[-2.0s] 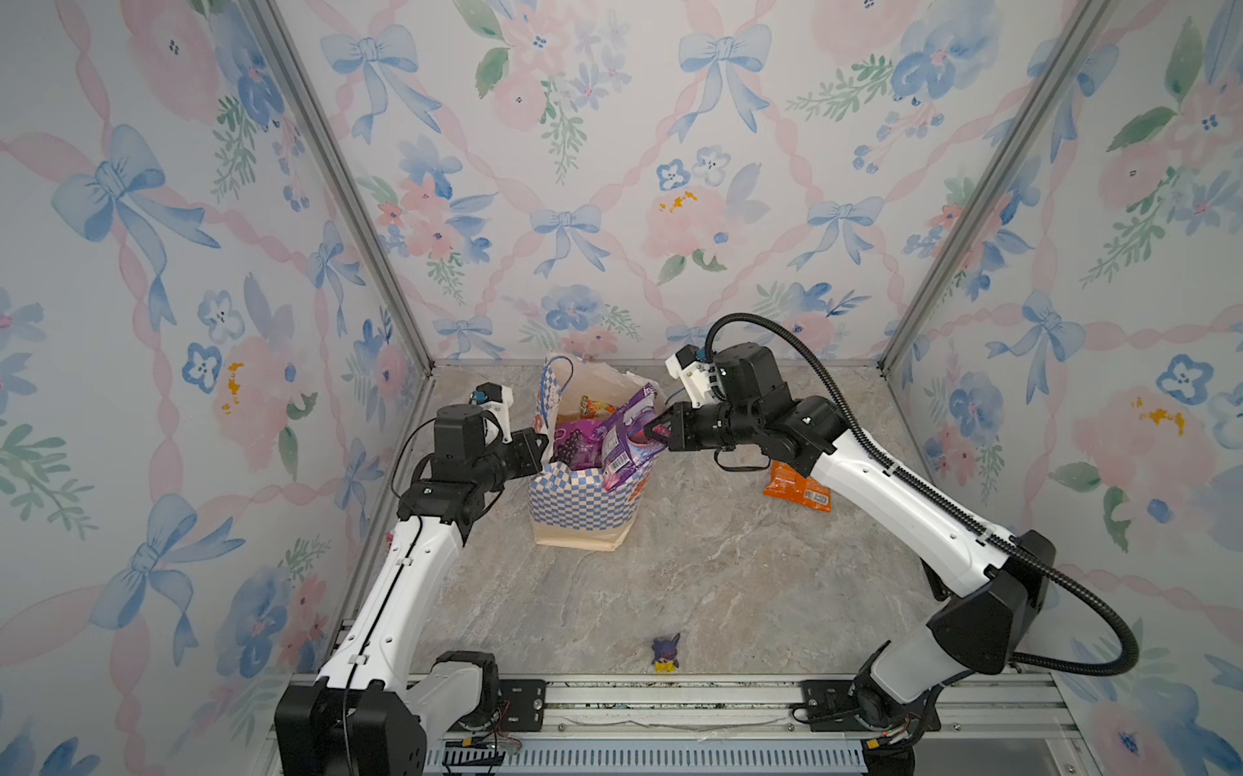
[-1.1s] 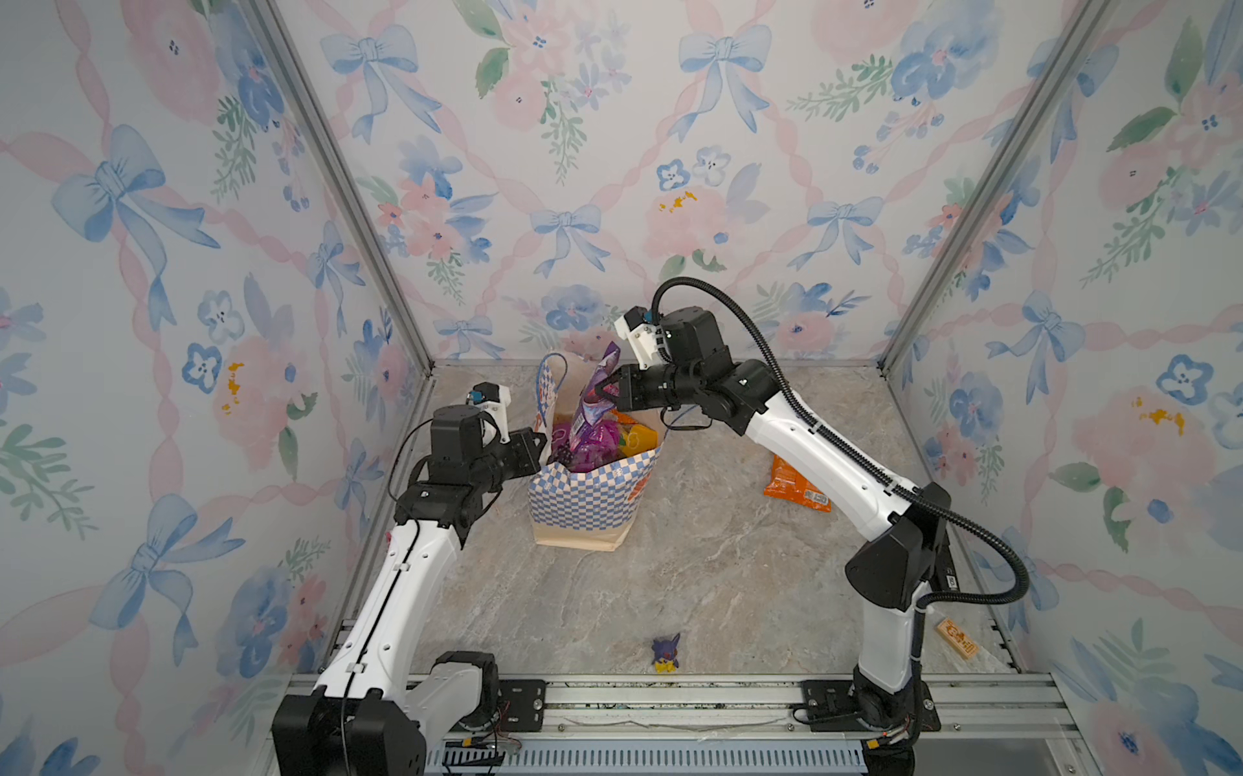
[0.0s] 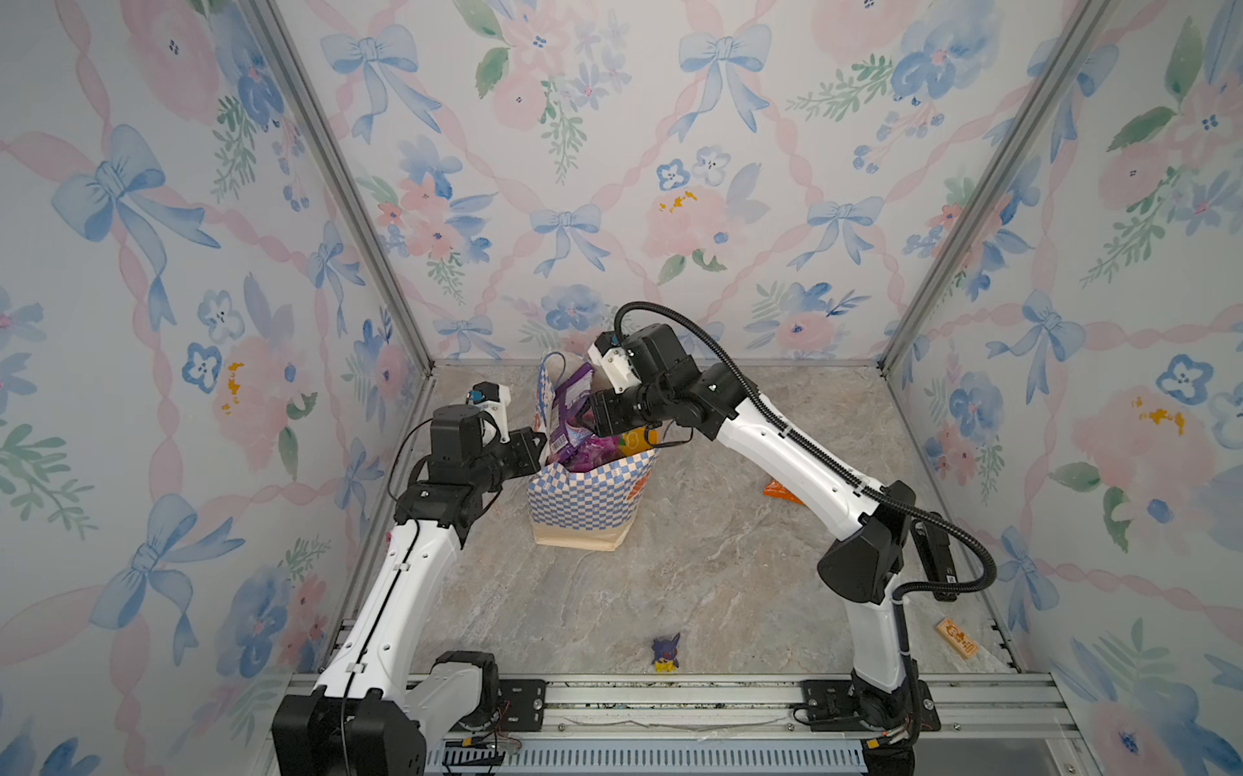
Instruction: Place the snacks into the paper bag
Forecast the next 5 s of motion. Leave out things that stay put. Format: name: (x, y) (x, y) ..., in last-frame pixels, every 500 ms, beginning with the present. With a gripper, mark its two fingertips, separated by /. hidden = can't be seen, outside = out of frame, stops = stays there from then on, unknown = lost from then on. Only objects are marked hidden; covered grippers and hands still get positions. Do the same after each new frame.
robot's right gripper: (577, 418)/(600, 411) (663, 400)/(701, 389) (818, 429)/(860, 452) (810, 464)/(848, 491) (806, 467)/(839, 495) (804, 475)/(832, 505) (802, 465)/(825, 494) (801, 469)/(822, 493) (789, 469)/(810, 489) (794, 463)/(819, 486) (799, 449)/(823, 473)

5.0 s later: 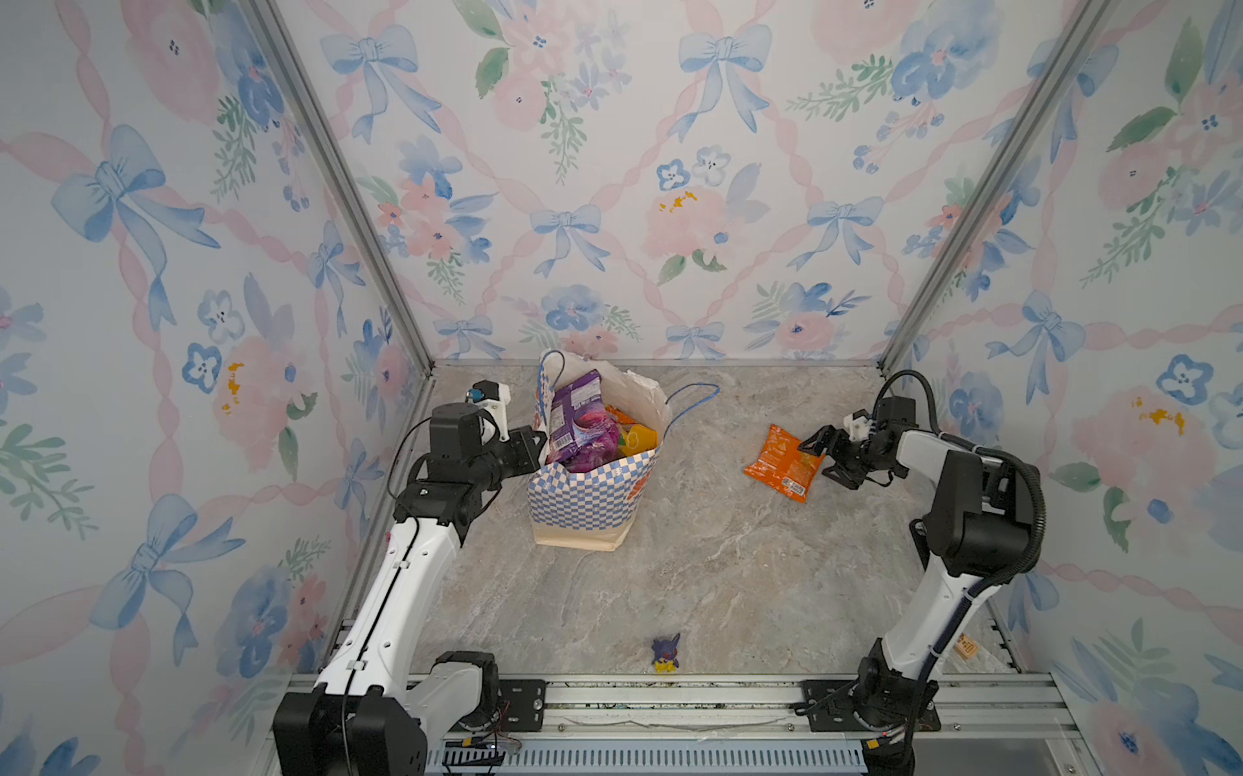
orange snack packet: (783, 464) (783, 464) (780, 462) (776, 460) (771, 458) (762, 451) (758, 423) (757, 374) (755, 299) (664, 341) (624, 386)
robot's right gripper: (799, 448)/(822, 472) (796, 434)/(816, 457) (798, 441)/(810, 455) (800, 448)/(806, 455) (801, 452)/(802, 453) (794, 444)/(794, 445) (793, 412)/(792, 413) (793, 365)/(793, 366) (804, 278)/(803, 279) (702, 308)/(703, 309) (644, 364)/(645, 364)

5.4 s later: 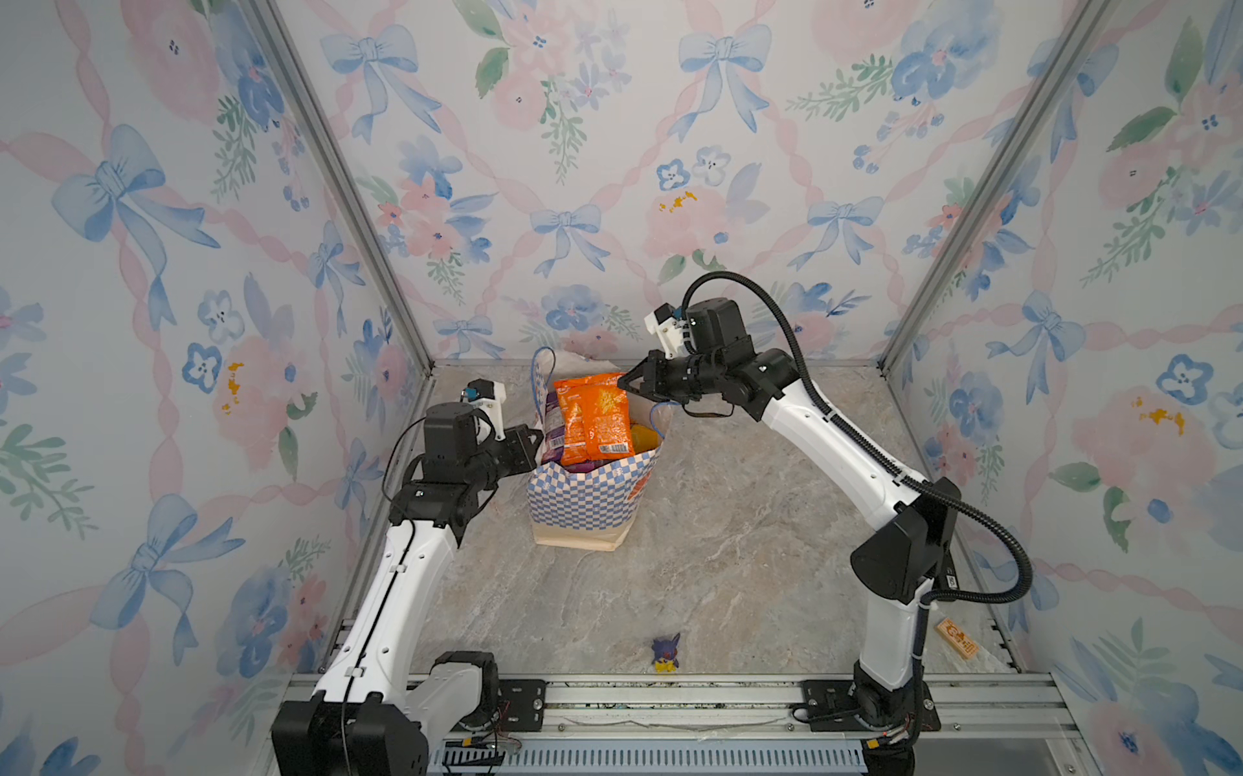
orange snack packet: (594, 419) (590, 429) (584, 438) (577, 442) (572, 443) (569, 444) stops
robot's left gripper: (542, 435)/(542, 435) (542, 435)/(542, 435) (542, 434)/(542, 434) (536, 430)/(545, 427) (507, 417)/(524, 415) (477, 432)/(502, 427) (466, 448)/(491, 441) (466, 447)/(494, 439) (452, 454)/(490, 440) (439, 469)/(486, 451) (446, 476)/(494, 465)
robot's right gripper: (618, 383)/(619, 384) (603, 399)/(606, 400) (612, 389)/(626, 388) (638, 370)/(658, 366) (726, 385)/(753, 385) (700, 439)/(724, 444) (652, 441)/(675, 447) (656, 445)/(681, 451) (741, 422)/(771, 422) (826, 432)/(864, 433) (815, 474)/(849, 475)

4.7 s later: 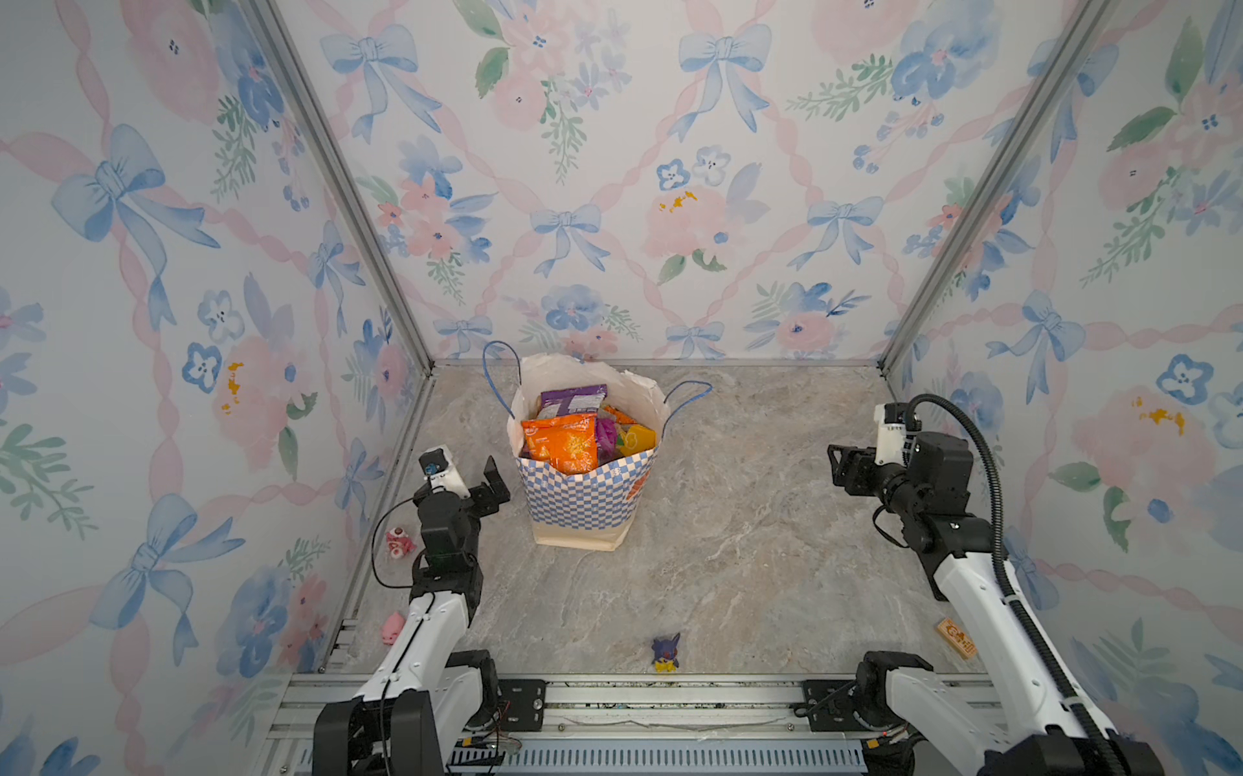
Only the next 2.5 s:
robot's left gripper: (444, 473)/(492, 460) (448, 480)/(496, 469) (456, 479)/(503, 470) (480, 473)/(526, 471) stops
robot's right gripper: (829, 449)/(866, 451) (806, 473)/(839, 474) (800, 465)/(835, 465) stops

